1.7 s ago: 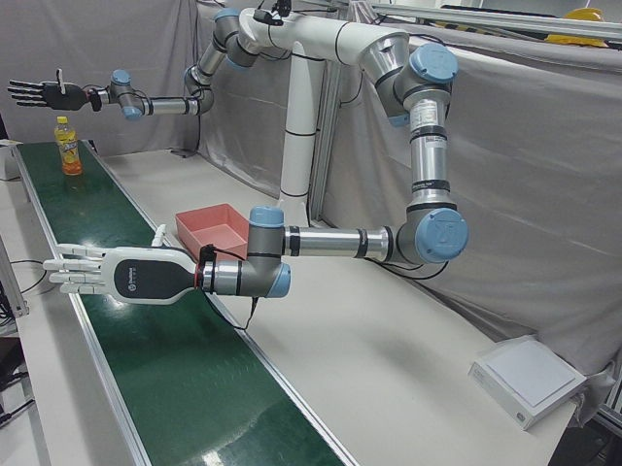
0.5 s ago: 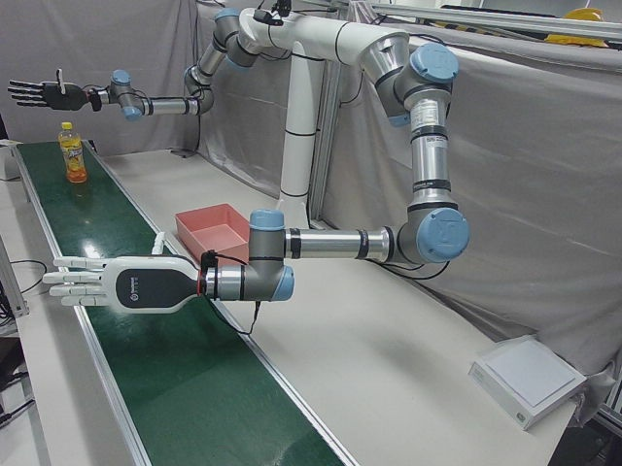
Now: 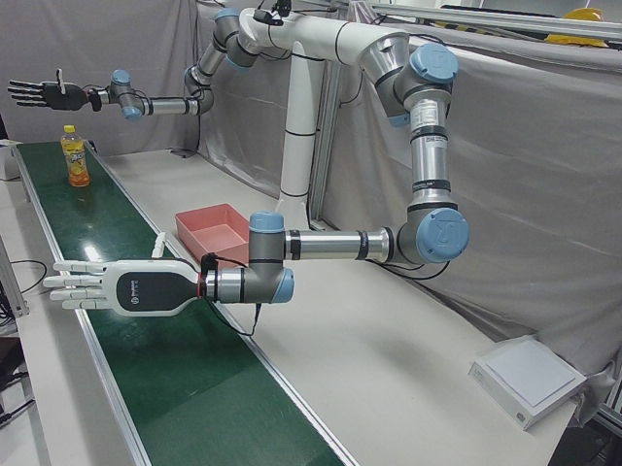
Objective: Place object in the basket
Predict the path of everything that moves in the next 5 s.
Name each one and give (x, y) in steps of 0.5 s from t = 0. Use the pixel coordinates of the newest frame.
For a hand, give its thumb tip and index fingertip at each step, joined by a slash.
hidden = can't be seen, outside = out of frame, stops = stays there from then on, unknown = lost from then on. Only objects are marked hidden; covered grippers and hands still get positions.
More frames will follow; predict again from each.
orange drink bottle with yellow cap: (75, 157) (77, 160) (79, 162) (81, 166) (83, 170) (86, 173) (88, 175) (90, 178) (92, 182) (95, 186) (98, 190)
right robot hand: (162, 234)/(54, 266) (163, 233)/(54, 264) (163, 233)/(54, 263) (163, 233)/(54, 262) (162, 232)/(53, 261) (162, 233)/(53, 263) (162, 234)/(53, 265) (161, 236)/(53, 267) (160, 233)/(51, 263) (159, 230)/(50, 258) (157, 225)/(48, 252)

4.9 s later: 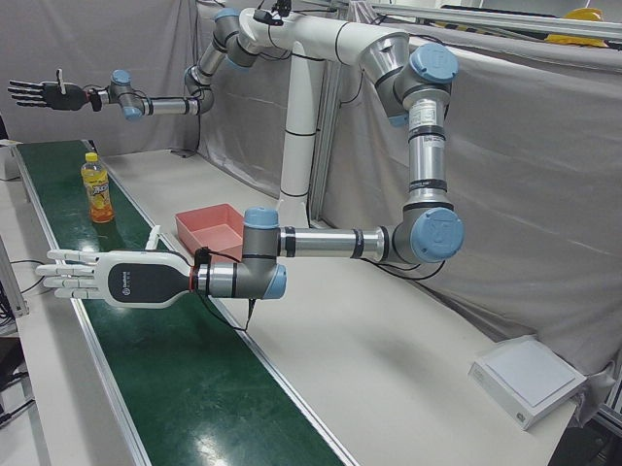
orange drink bottle with yellow cap: (97, 189) (100, 193) (103, 197) (106, 201) (109, 206) (112, 210) (114, 213) (116, 216) (117, 219) (131, 207) (146, 192)
right robot hand: (157, 227)/(49, 254) (153, 218)/(47, 241) (148, 209)/(46, 228) (146, 204)/(48, 219) (147, 200)/(53, 215) (148, 197)/(57, 210) (142, 198)/(69, 208) (133, 200)/(84, 208) (125, 202)/(98, 207) (138, 191)/(115, 195) (155, 178)/(133, 180)

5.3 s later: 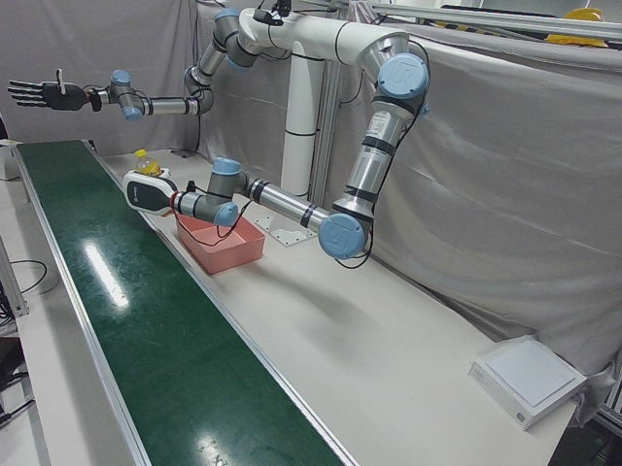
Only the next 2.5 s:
orange drink bottle with yellow cap: (155, 184) (171, 187) (188, 189) (188, 206) (185, 215) (185, 215)
right robot hand: (164, 171)/(143, 173) (183, 171)/(160, 172) (201, 172)/(176, 171) (221, 171)/(177, 170) (228, 170)/(173, 168) (227, 170)/(173, 167)

